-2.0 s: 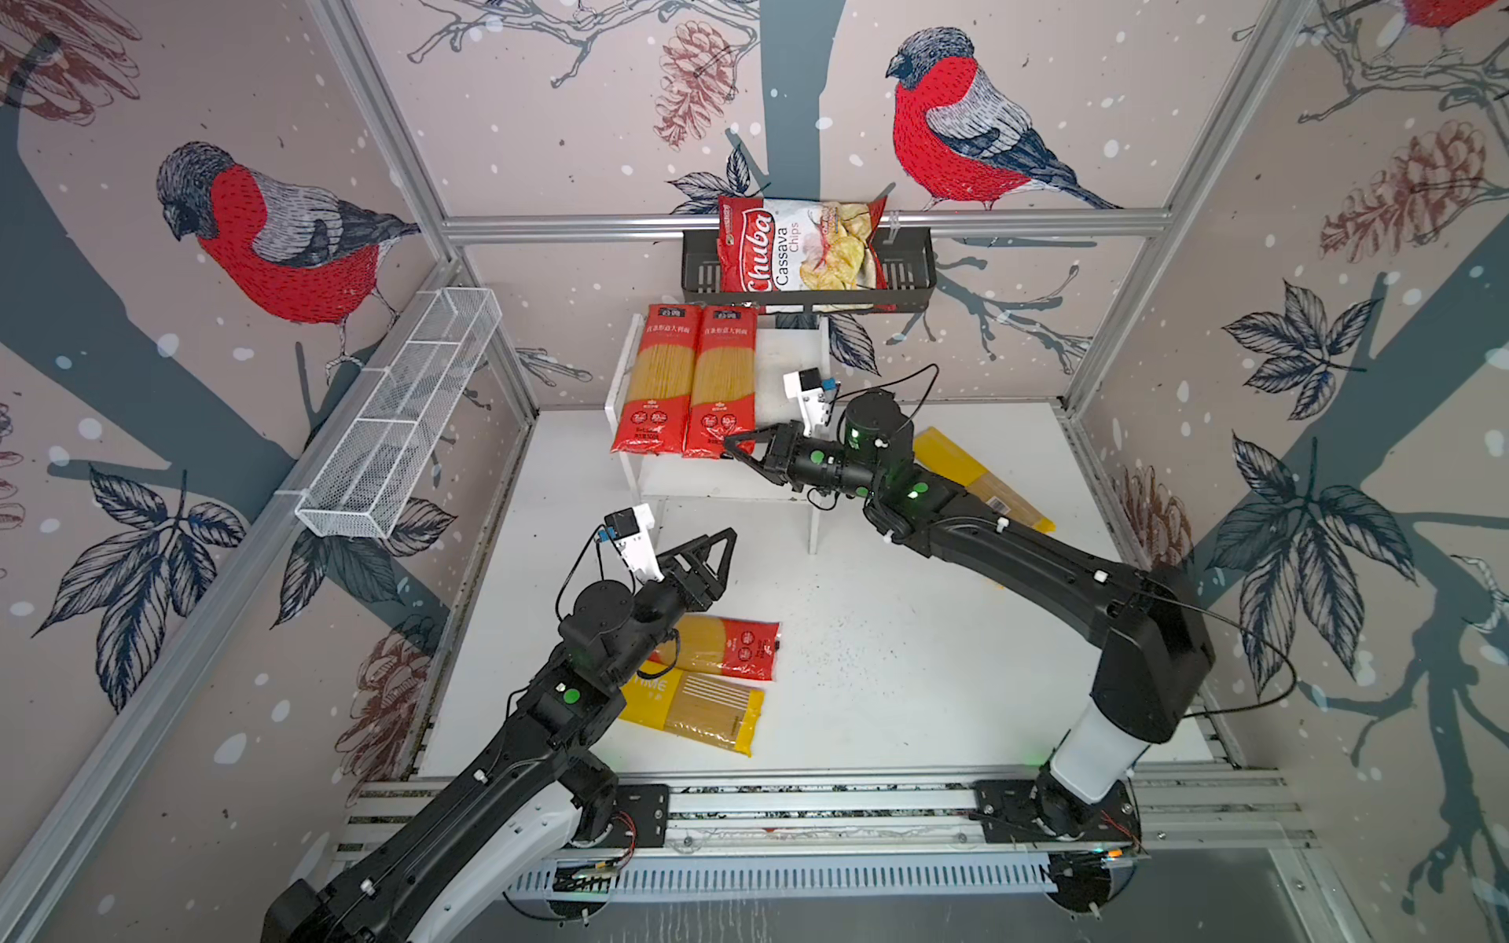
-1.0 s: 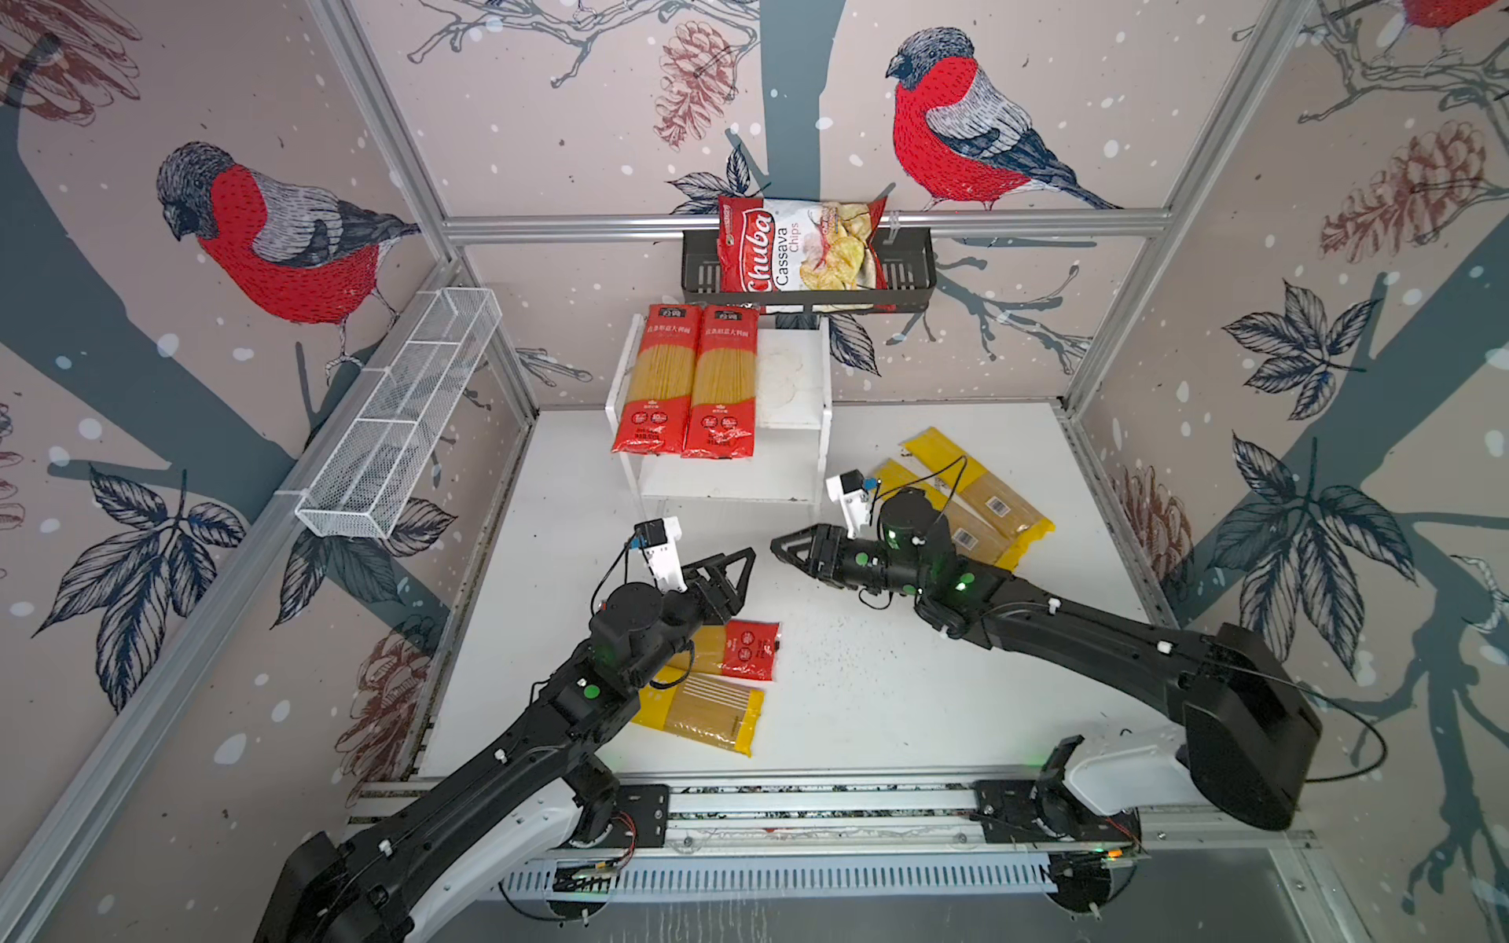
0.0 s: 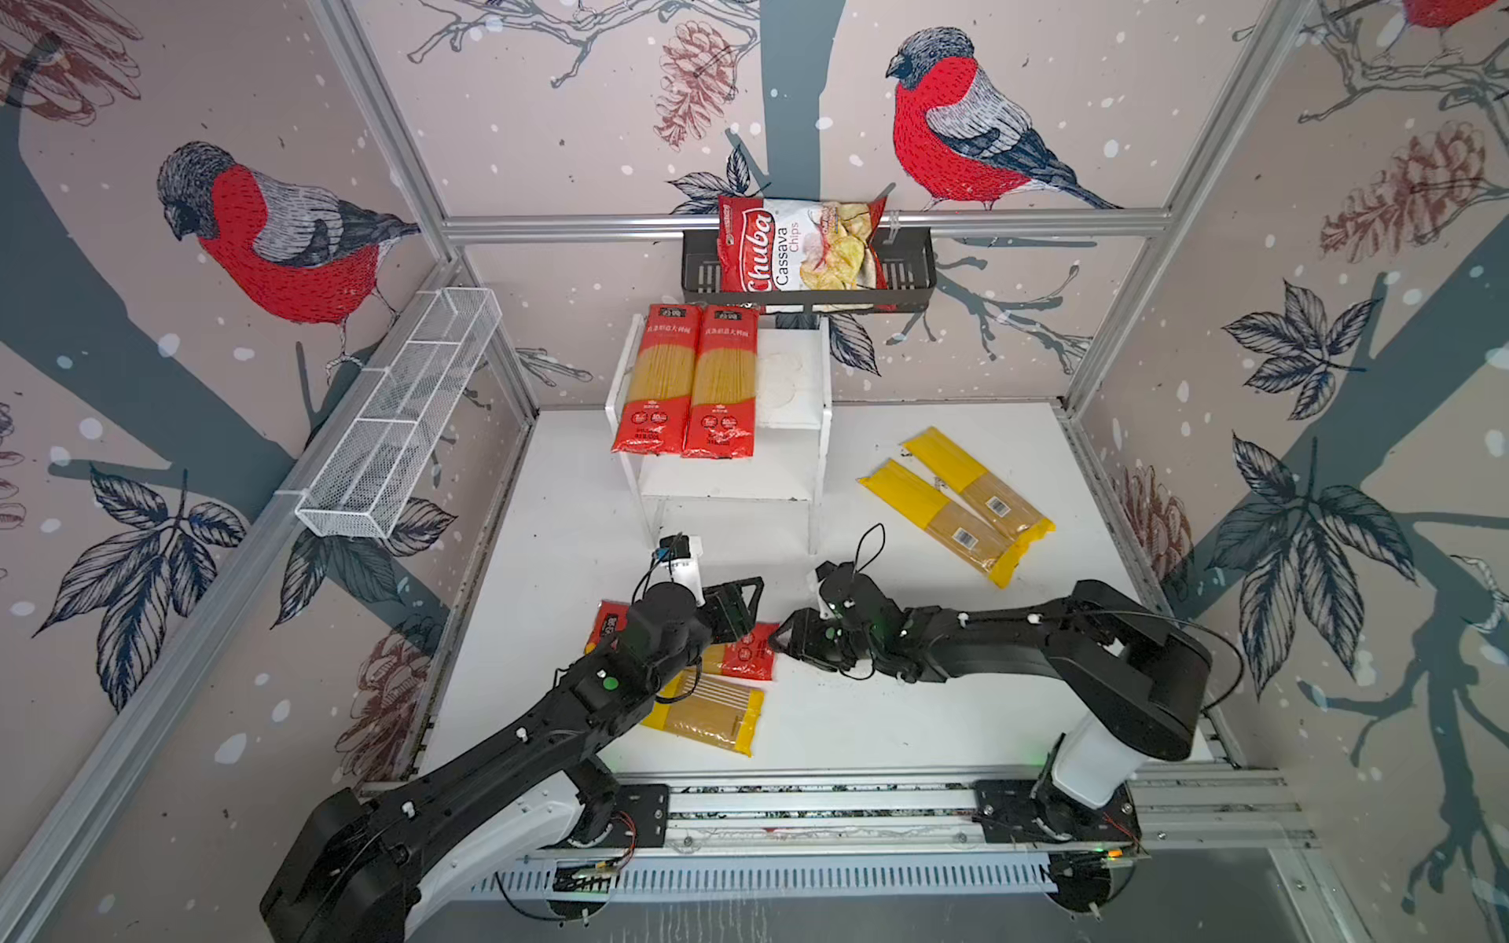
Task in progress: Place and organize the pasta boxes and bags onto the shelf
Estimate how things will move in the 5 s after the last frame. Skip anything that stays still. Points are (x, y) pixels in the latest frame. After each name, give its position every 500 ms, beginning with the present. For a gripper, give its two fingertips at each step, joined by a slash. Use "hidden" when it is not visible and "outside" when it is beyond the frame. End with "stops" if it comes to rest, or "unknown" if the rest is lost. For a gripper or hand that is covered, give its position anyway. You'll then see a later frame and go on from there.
red spaghetti bag: (686, 641) (686, 641) (686, 641) (688, 640) (701, 637) (753, 646) (769, 649) stops
robot's left gripper: (730, 587)/(761, 582) (734, 600)/(765, 595) (735, 608)/(765, 601) (724, 604)/(755, 597) (721, 605)/(751, 597) (747, 618)/(778, 613) (736, 652)/(766, 645) (723, 670)/(753, 661) (716, 632)/(745, 621) (725, 610)/(753, 600) (726, 651)/(752, 641)
robot's right gripper: (769, 641)/(788, 649) (772, 640)/(775, 641) (804, 624)/(810, 628) (771, 642)/(777, 646) (795, 644)/(795, 644) (855, 656)/(856, 657) (859, 635)/(875, 642) (817, 621)/(835, 627) (798, 651)/(816, 655) (801, 648)/(818, 654) (791, 630)/(807, 635)

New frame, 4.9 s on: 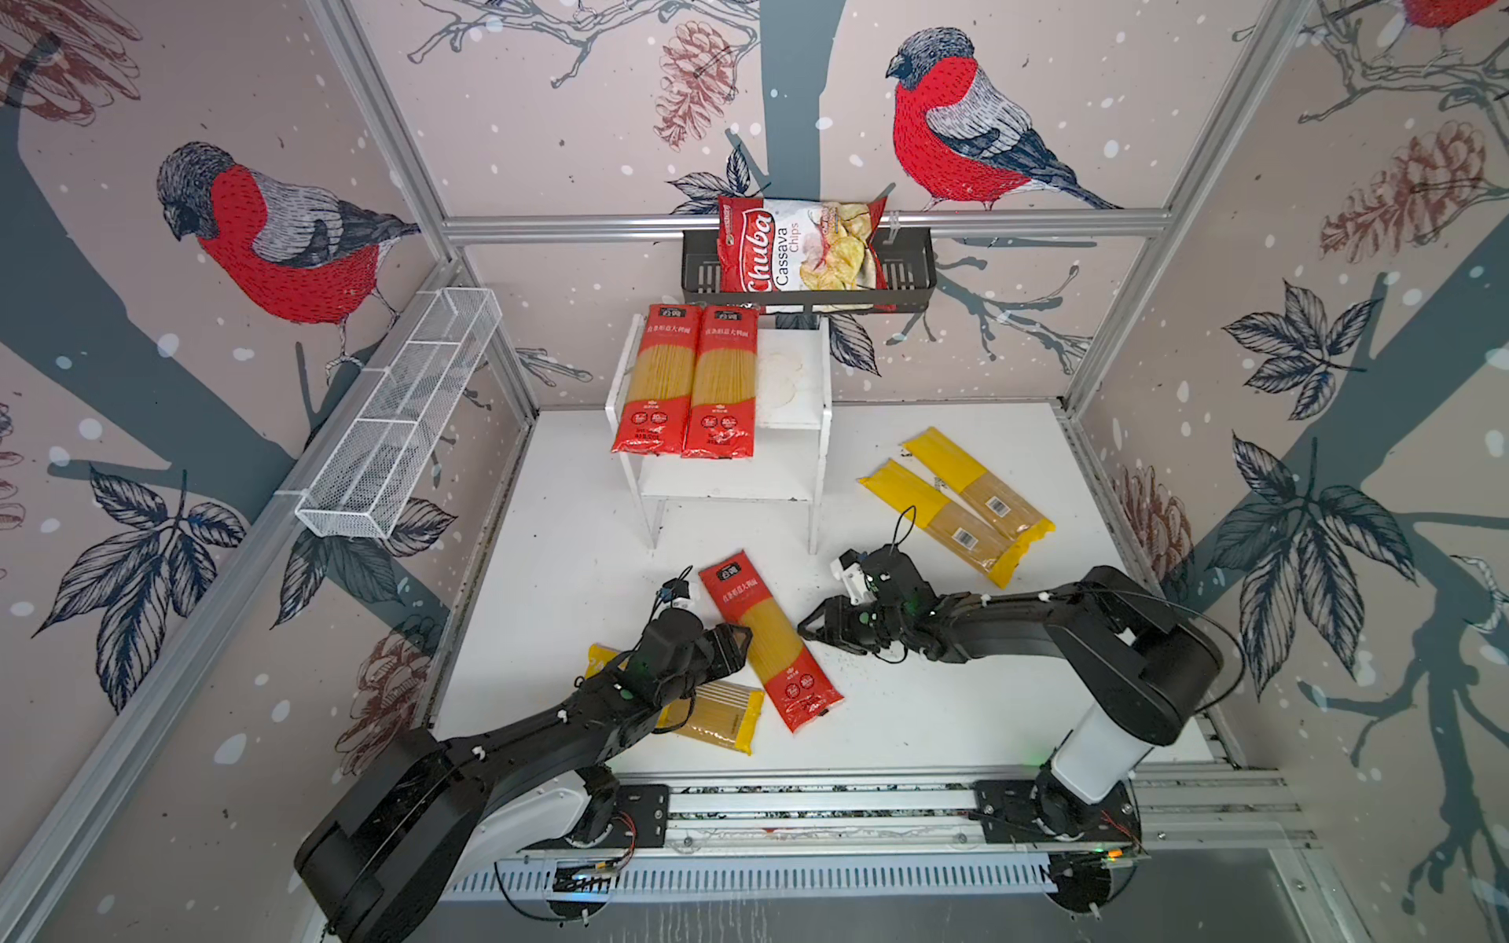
red spaghetti bag: (771, 641) (773, 640) (775, 639) (791, 637) (802, 613) (812, 578) (817, 505) (809, 437) (796, 420) stops
robot's left gripper: (723, 643)/(750, 633) (743, 646)/(755, 641) (749, 635)/(762, 630) (721, 586)/(742, 580) (697, 576)/(722, 571) (686, 568)/(712, 563) (703, 564)/(727, 563) (715, 561)/(743, 561) (716, 545)/(746, 546) (735, 529)/(758, 529) (769, 508)/(784, 511)
robot's right gripper: (799, 631)/(816, 637) (765, 638)/(777, 641) (775, 637)/(780, 639) (790, 633)/(794, 634) (804, 617)/(807, 615) (821, 589)/(822, 585) (829, 525)/(830, 522) (812, 437)/(813, 439) (801, 420)/(802, 423) stops

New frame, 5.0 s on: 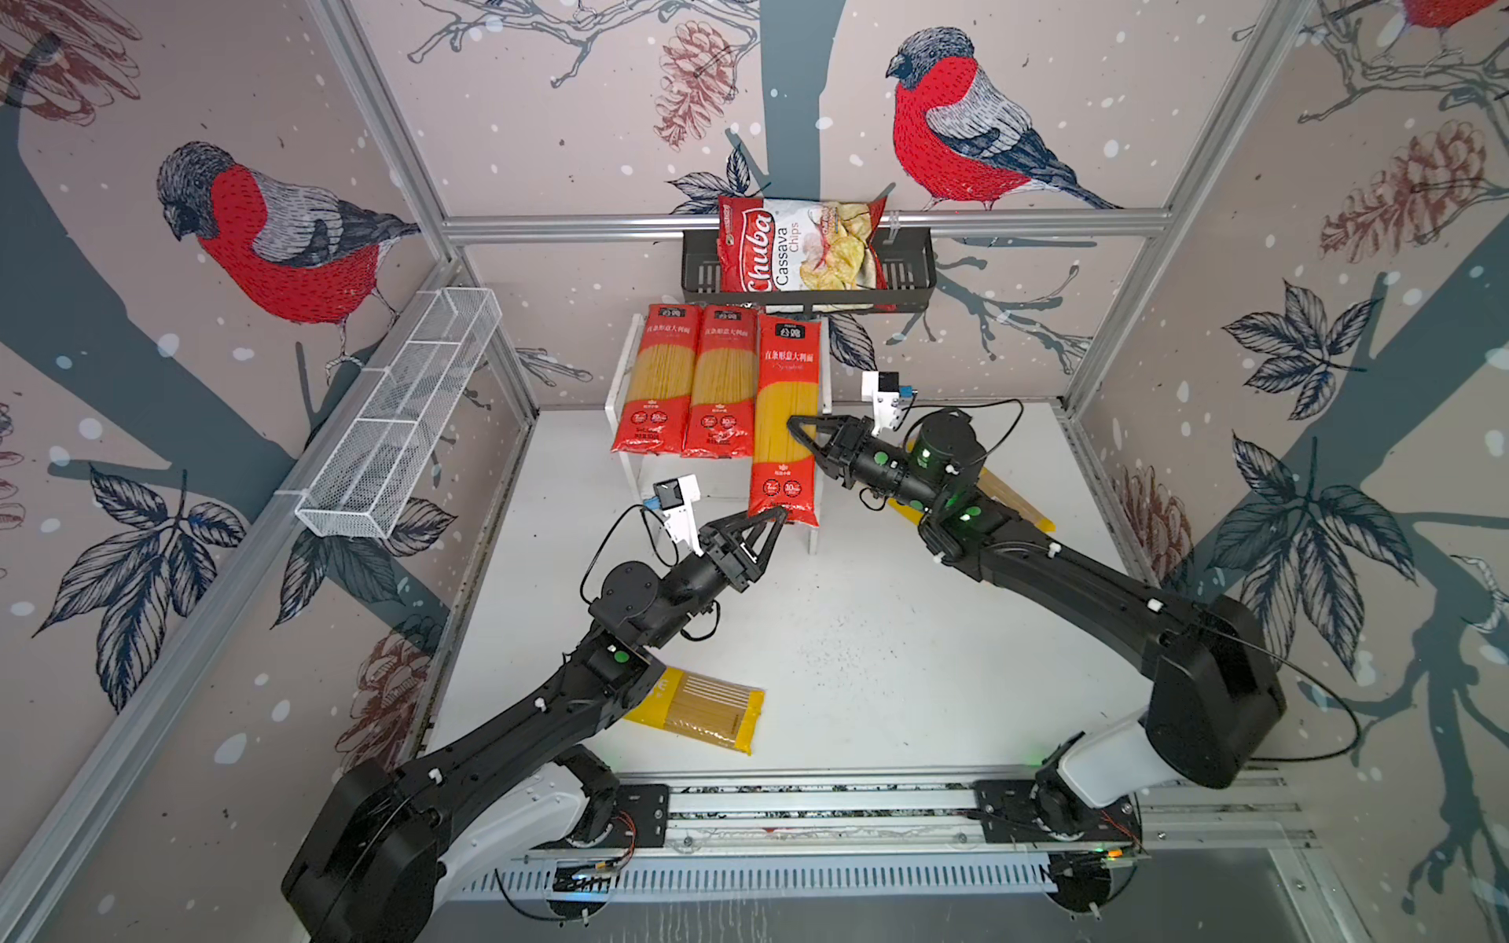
red spaghetti bag: (785, 420) (788, 427) (790, 415) (788, 410) (787, 402) (785, 389) (785, 387) stops
robot's left gripper: (769, 508)/(784, 511) (778, 499)/(785, 501) (785, 474)/(794, 476) (782, 470)/(794, 472) (766, 486)/(780, 490) (754, 524)/(769, 527) (756, 544)/(772, 545) (757, 550)/(772, 551) (754, 551)/(770, 552) (752, 555)/(770, 556) (734, 588)/(757, 586)
robot's right gripper: (790, 420)/(791, 424) (796, 426)/(799, 436) (808, 445)/(812, 457) (805, 460)/(808, 466) (807, 446)/(807, 447) (799, 432)/(802, 442) (797, 464)/(801, 475) (799, 443)/(800, 446) (799, 440)/(800, 443) (821, 452)/(826, 461) (837, 563)/(850, 571)

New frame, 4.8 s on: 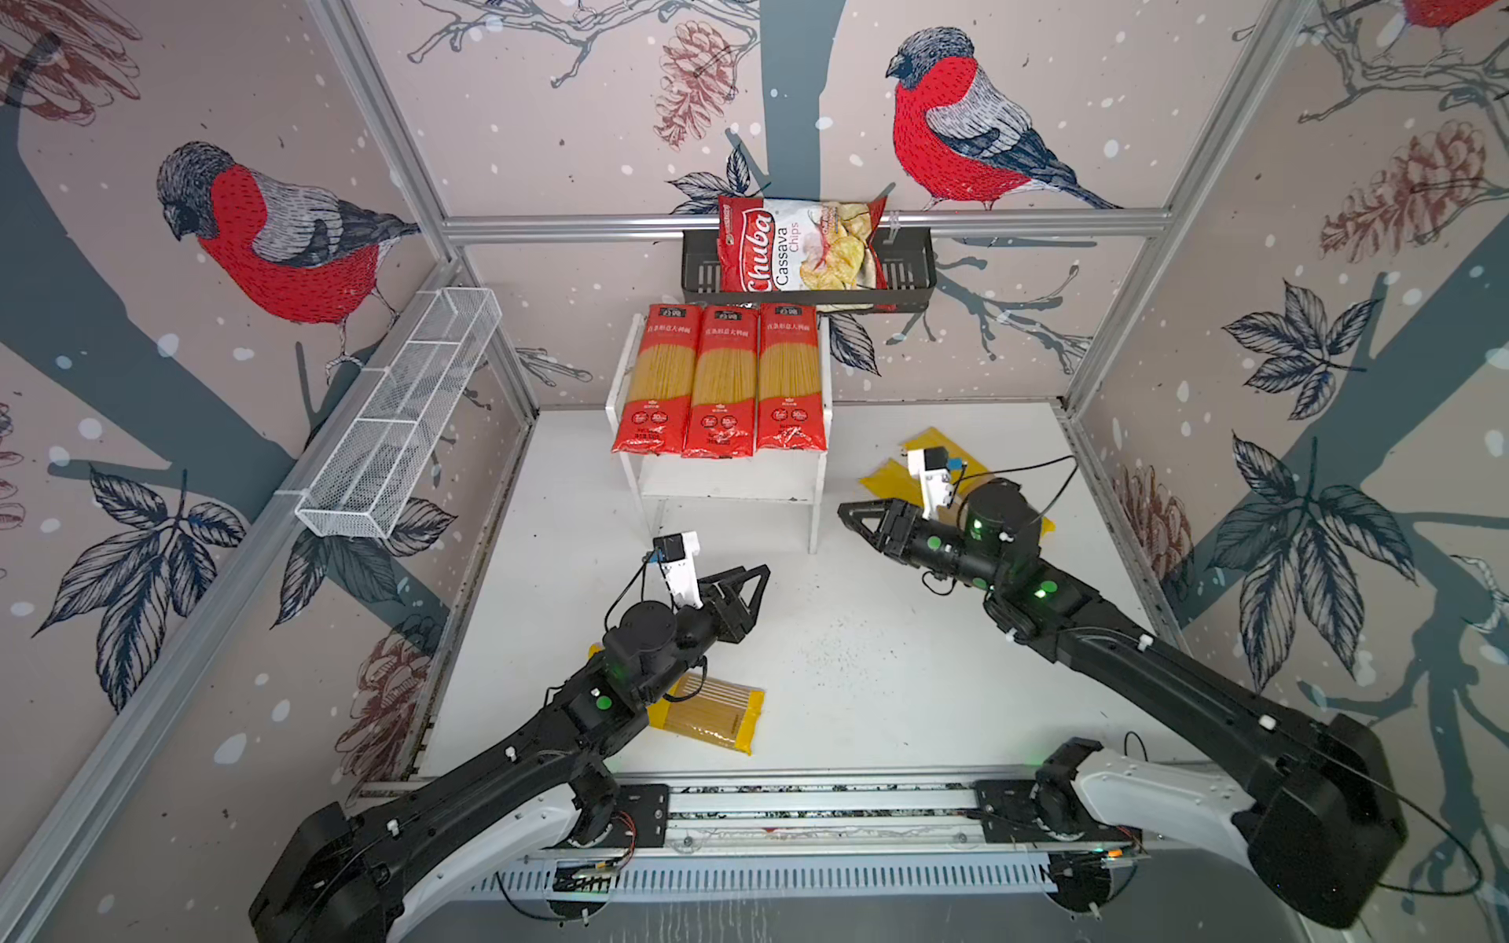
yellow spaghetti bag: (674, 700) (674, 700) (674, 700) (671, 700) (682, 693) (746, 647) (753, 637) (739, 643) (746, 641) stops
robot's left gripper: (746, 570)/(767, 569) (723, 601)/(748, 597) (717, 601)/(743, 597) (715, 601)/(741, 597) (713, 600)/(740, 596) (713, 606)/(740, 601) (707, 619)/(733, 612) (702, 648)/(726, 640) (724, 640)/(744, 633) (721, 638)/(743, 630) (737, 655)/(755, 647)
robot's right gripper: (840, 509)/(851, 516) (809, 631)/(826, 637) (759, 689)/(778, 690) (745, 697)/(755, 698) (759, 691)/(760, 692) (836, 645)/(837, 645) (806, 661)/(815, 664) (782, 660)/(798, 665) (778, 679)/(791, 682) (790, 655)/(807, 662) (767, 649)/(781, 656)

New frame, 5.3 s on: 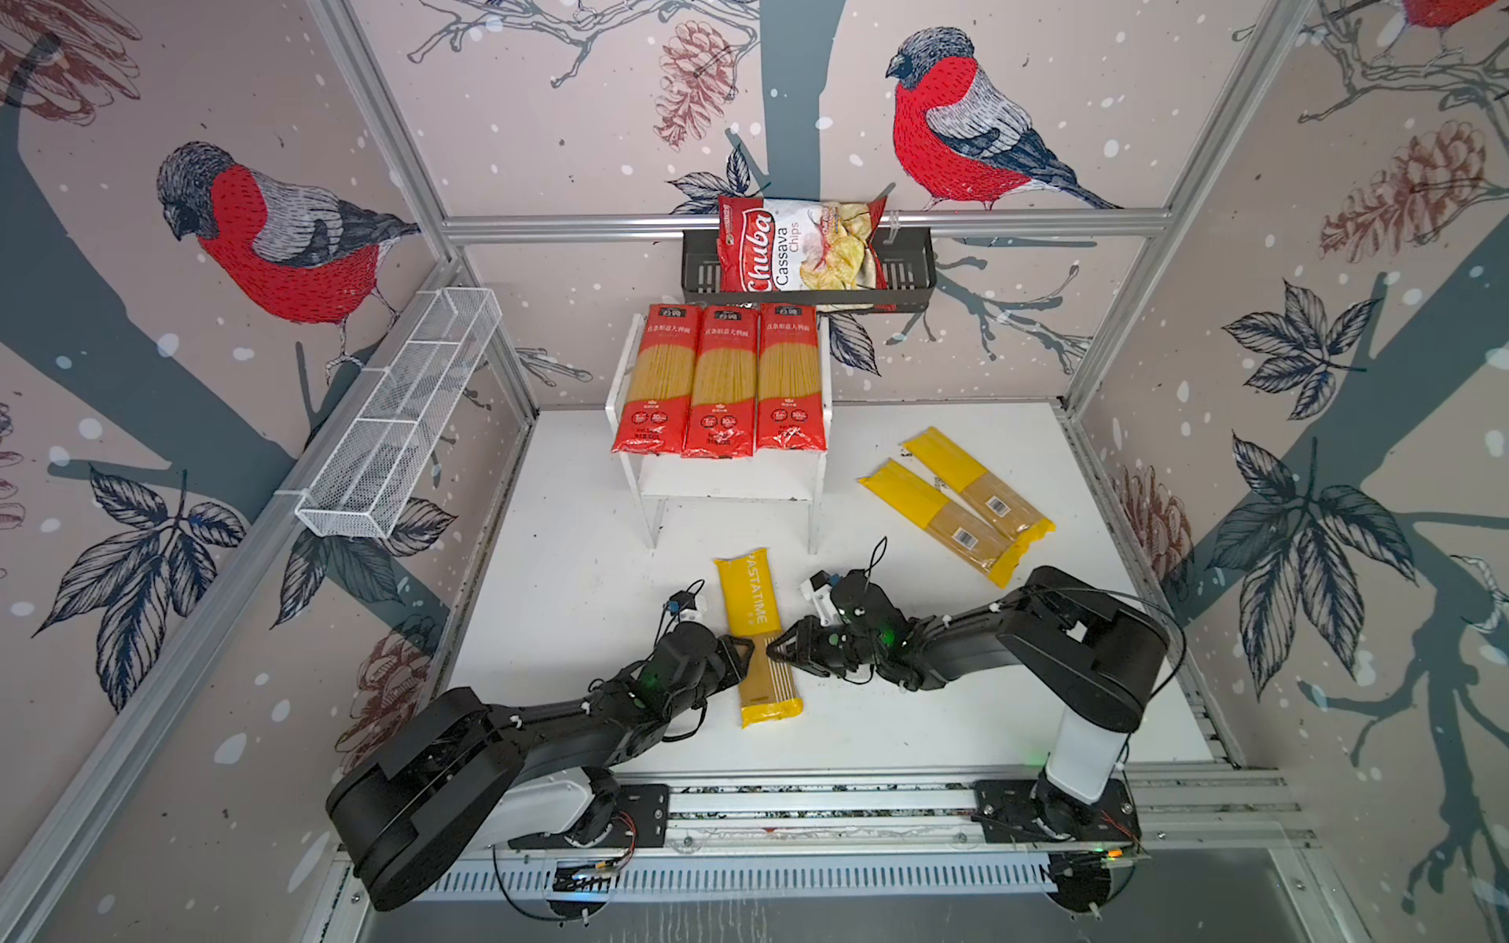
yellow spaghetti bag: (757, 637) (761, 638) (764, 633) (764, 618) (754, 568) (751, 547) (749, 535) (746, 528) (743, 528) (729, 502) (698, 464)
robot's left gripper: (741, 653)/(753, 647) (738, 652)/(752, 645) (716, 617)/(734, 608) (705, 605)/(725, 597) (685, 588)/(711, 577) (689, 594)/(706, 577) (722, 606)/(737, 593) (730, 587)/(738, 578) (720, 577)/(724, 571) (714, 552)/(718, 547) (678, 500)/(683, 493)
robot's right gripper: (767, 653)/(776, 657) (768, 656)/(770, 657) (774, 654)/(776, 655) (774, 640)/(776, 640) (761, 588)/(763, 589) (758, 550)/(759, 552) (757, 542)/(758, 544) (747, 547)/(748, 549) (760, 543)/(766, 552) (796, 562)/(802, 572) (804, 566)/(811, 575)

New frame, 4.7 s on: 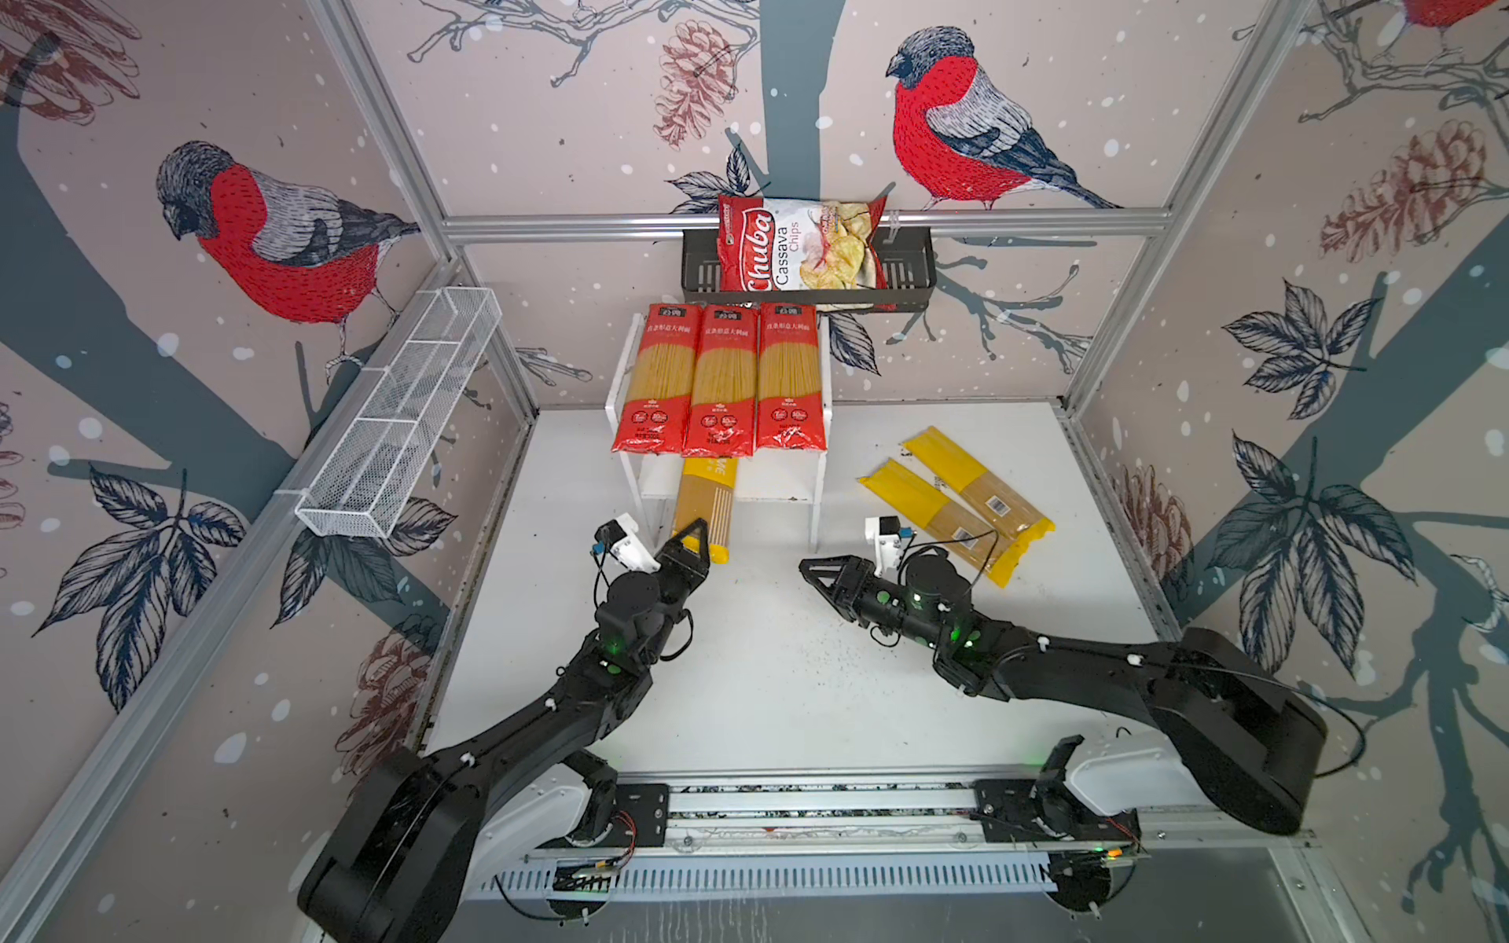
yellow spaghetti bag: (707, 479) (692, 455) (688, 448) (687, 449) (690, 446) (697, 442) (687, 439) stops
robot's left gripper: (697, 527)/(702, 521) (678, 493)/(683, 485) (674, 521)/(684, 503) (687, 513)/(691, 506) (699, 517)/(701, 512) (696, 505)/(698, 500) (677, 503)/(679, 497) (673, 508)/(679, 493) (669, 520)/(678, 499) (668, 528)/(677, 508) (674, 514)/(680, 500)

